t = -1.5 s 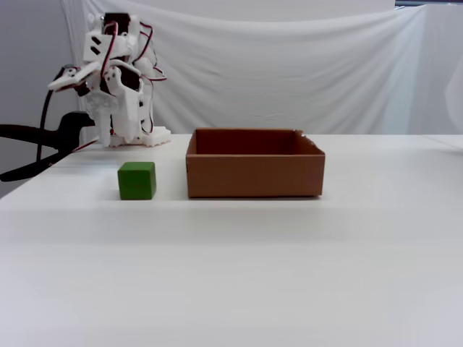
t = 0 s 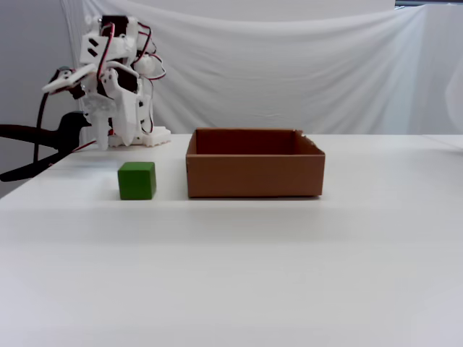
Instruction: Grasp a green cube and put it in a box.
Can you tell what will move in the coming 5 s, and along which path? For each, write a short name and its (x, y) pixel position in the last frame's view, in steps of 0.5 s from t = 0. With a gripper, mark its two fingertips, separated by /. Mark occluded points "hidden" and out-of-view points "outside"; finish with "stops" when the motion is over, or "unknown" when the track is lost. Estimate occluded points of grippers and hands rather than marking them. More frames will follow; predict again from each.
white robot gripper: (103, 150)/(127, 145) (99, 143)/(128, 141) (96, 144)/(129, 144) (94, 149)/(133, 149) (99, 148)/(143, 148) (105, 155)/(152, 156) (111, 171)/(160, 171) (115, 182)/(163, 182) (116, 184)/(162, 185) (116, 184)/(158, 186) (116, 184)/(154, 187)

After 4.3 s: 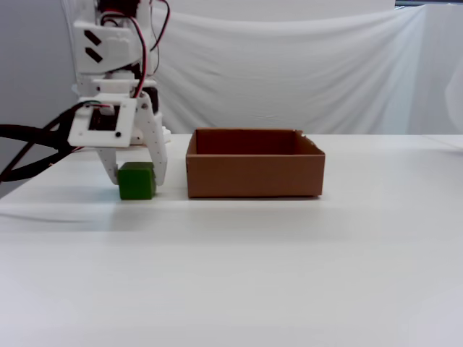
green cube: (137, 181) (135, 181) (133, 180) (150, 131) (191, 107) (231, 126) (245, 147) (247, 157) (245, 161) stops
white robot gripper: (116, 184)/(160, 185) (116, 184)/(155, 187) (116, 184)/(153, 187) (132, 133)/(170, 134) (174, 109)/(210, 108) (213, 127)/(247, 126) (227, 147)/(260, 146) (228, 154)/(262, 153) (190, 148)/(220, 150) (129, 137)/(148, 141) (112, 139)/(131, 141)

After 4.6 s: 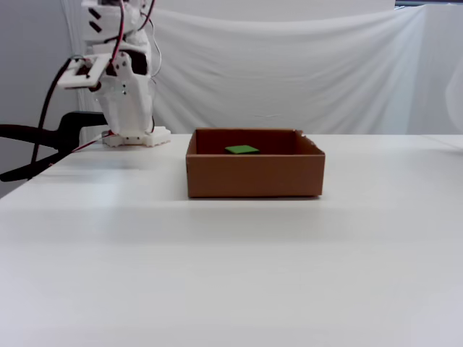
white robot gripper: (117, 135)/(134, 140) (111, 140)/(130, 141) (104, 146)/(127, 143) stops

